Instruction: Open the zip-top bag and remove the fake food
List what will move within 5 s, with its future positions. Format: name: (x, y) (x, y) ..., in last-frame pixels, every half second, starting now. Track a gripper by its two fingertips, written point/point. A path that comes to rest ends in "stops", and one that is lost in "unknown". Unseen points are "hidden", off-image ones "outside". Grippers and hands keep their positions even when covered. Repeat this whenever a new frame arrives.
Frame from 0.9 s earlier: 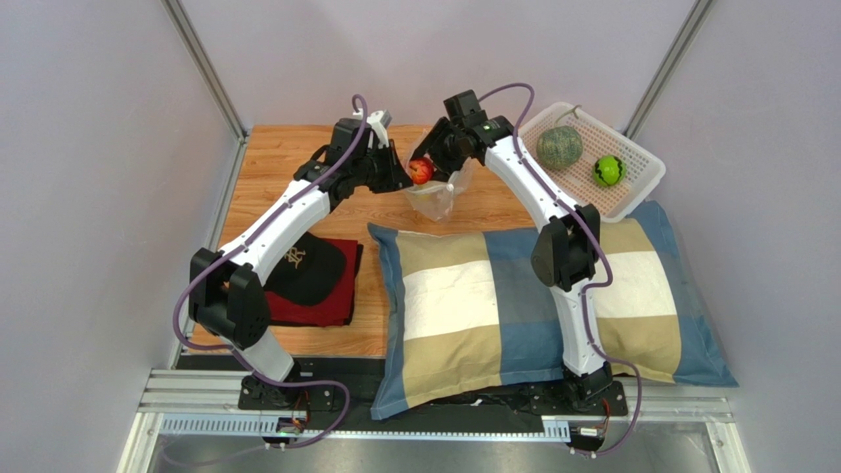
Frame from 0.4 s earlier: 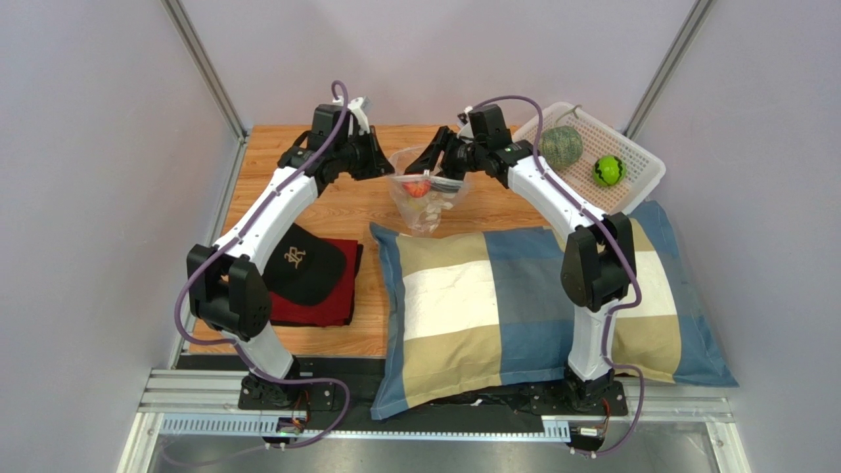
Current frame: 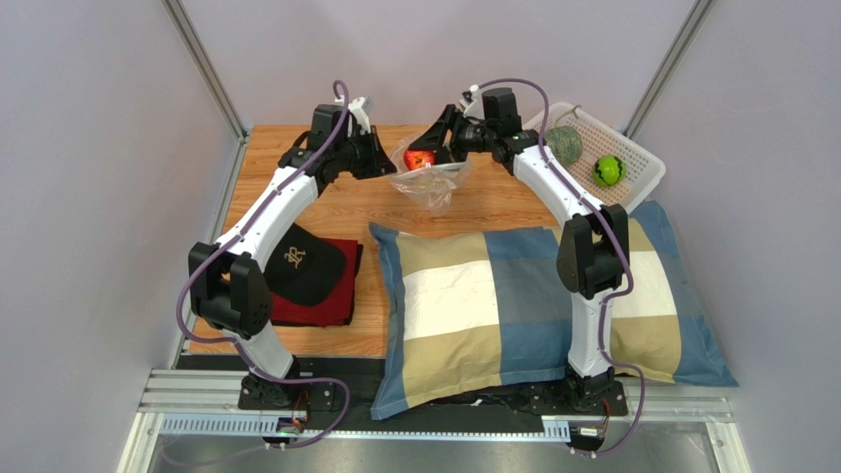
clear zip-top bag: (428, 177) (429, 208) (431, 210) (432, 207) (430, 198) (422, 187) (412, 183) (415, 184) (417, 187) (414, 194) (409, 187)
red fake apple: (419, 162) (417, 186) (426, 185) (425, 185) (435, 158) (494, 142) (556, 164) (559, 176) hidden (559, 176) (559, 176)
yellow-green fake mango: hidden hidden hidden hidden (426, 197) (420, 192) (410, 188) (417, 187) (418, 189) (405, 191) (392, 188)
robot's left gripper: (395, 169)/(395, 169) (406, 193)/(406, 193) (412, 189)/(412, 189) (414, 190)/(414, 190) (409, 188)/(409, 188) (404, 167)/(404, 167) (402, 152)/(402, 152) (406, 154)/(406, 154) (410, 154)/(410, 154) (411, 165)/(411, 165) (372, 152)/(372, 152)
robot's right gripper: (410, 150)/(420, 163) (403, 180)/(417, 197) (403, 181)/(425, 200) (410, 183)/(433, 193) (412, 161)/(429, 170) (520, 122)/(536, 136) (546, 157)/(574, 174) (527, 153)/(544, 160) (432, 154)/(432, 154) (412, 178)/(412, 178) (408, 176)/(409, 176)

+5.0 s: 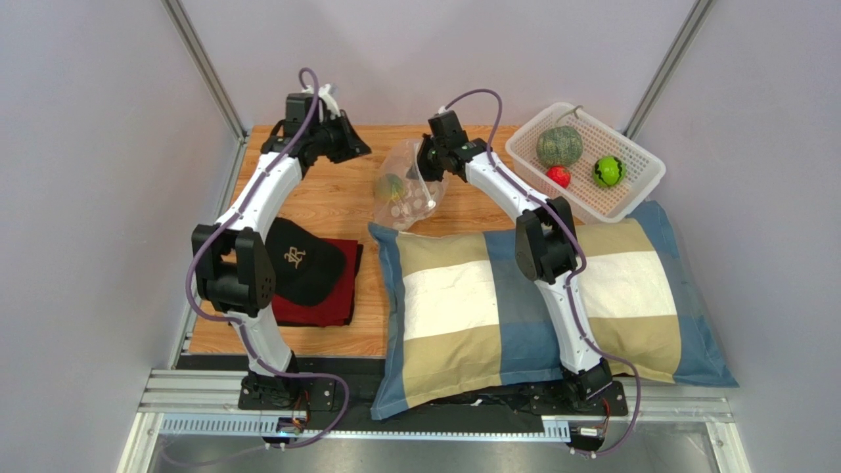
clear zip-top bag: (409, 187) (410, 185) (415, 188) (416, 186) (422, 180) (419, 169) (418, 168) (416, 165) (413, 160) (400, 161) (392, 167)
yellow-green fake mango: (392, 188) (389, 187) (397, 190) (401, 186) (410, 176) (409, 163) (409, 159) (409, 157) (409, 158) (427, 156) (479, 140)
robot's left gripper: (372, 152)/(372, 152) (375, 182)/(375, 182) (384, 185)/(384, 185) (391, 188)/(391, 188) (369, 182)/(383, 174) (375, 189)/(388, 180) (374, 194)/(388, 184) (373, 200)/(387, 190) (381, 191)/(381, 191) (355, 190)/(355, 190) (337, 174)/(348, 170)
robot's right gripper: (408, 176)/(409, 176) (396, 180)/(407, 185) (390, 188)/(409, 197) (390, 183)/(410, 193) (400, 170)/(417, 182) (399, 153)/(412, 170) (401, 148)/(411, 168) (400, 147)/(410, 167) (400, 144)/(410, 165) (418, 153)/(433, 169) (473, 133)/(488, 149)

